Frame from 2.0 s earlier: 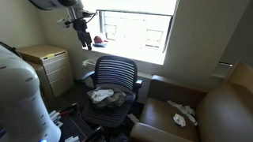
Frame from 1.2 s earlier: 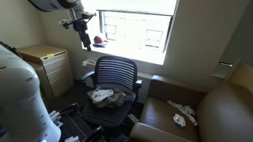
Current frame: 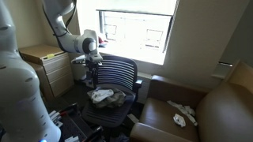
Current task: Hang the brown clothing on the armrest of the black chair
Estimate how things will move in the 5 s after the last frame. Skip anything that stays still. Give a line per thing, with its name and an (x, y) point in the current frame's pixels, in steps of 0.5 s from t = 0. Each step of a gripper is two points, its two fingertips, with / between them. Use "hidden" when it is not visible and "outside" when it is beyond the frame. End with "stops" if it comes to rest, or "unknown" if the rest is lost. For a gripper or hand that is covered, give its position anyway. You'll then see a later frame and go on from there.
gripper: (91, 84)/(95, 78) (95, 96)/(100, 90) (98, 96)/(104, 91) (99, 98)/(104, 93) (99, 100)/(104, 95) (107, 96)/(112, 90) (109, 100)/(114, 94) (111, 107)/(116, 102) (111, 105)/(116, 100) (107, 99)/(112, 94) (107, 102)/(110, 98)

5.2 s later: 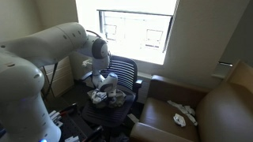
brown clothing: (108, 98) (110, 99) (118, 99) (120, 95) (123, 86) (127, 73) (119, 71) (109, 72) (99, 74) (97, 85) (97, 87)
white cloth: (102, 95) (104, 97) (113, 98) (114, 91) (108, 95) (110, 96) stops
gripper: (108, 104)/(110, 101) (115, 101)/(115, 101) (127, 90)/(127, 90) (128, 79)/(129, 78) (133, 64)/(133, 64) (135, 46)/(135, 46) (126, 30)/(126, 29) (106, 38)/(106, 38) (90, 50)/(90, 49) (84, 68)/(84, 68) (85, 74)/(85, 73)

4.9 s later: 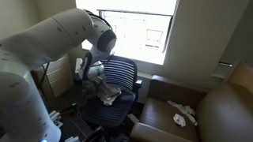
brown clothing: (97, 87) (98, 86) (98, 80) (92, 81) (90, 83) (90, 82) (89, 79) (91, 72) (102, 70) (112, 71) (114, 74)
gripper: (85, 74)/(85, 73) (89, 65)/(89, 64) (80, 53)/(80, 53) (60, 54)/(59, 54) (59, 60)/(59, 58) (69, 57)/(69, 56) (76, 50)/(76, 50) (82, 36)/(81, 36) (108, 32)/(108, 32) (119, 32)/(119, 32) (115, 40)/(114, 40)

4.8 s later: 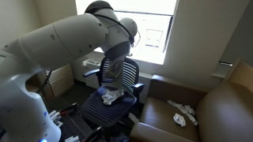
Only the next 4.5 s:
brown clothing: (115, 72) (108, 76) (97, 78) (95, 79) (94, 79) (93, 79) (92, 79) (92, 78) (93, 80) (93, 82)
gripper: (122, 35)/(121, 34) (97, 45)/(96, 44) (73, 53)/(73, 53) (62, 61)/(61, 61) (67, 59)/(64, 57) (72, 53)/(65, 49) (73, 53)/(64, 49) (76, 52)/(66, 51) (82, 54)/(74, 52) (86, 52)/(78, 50)

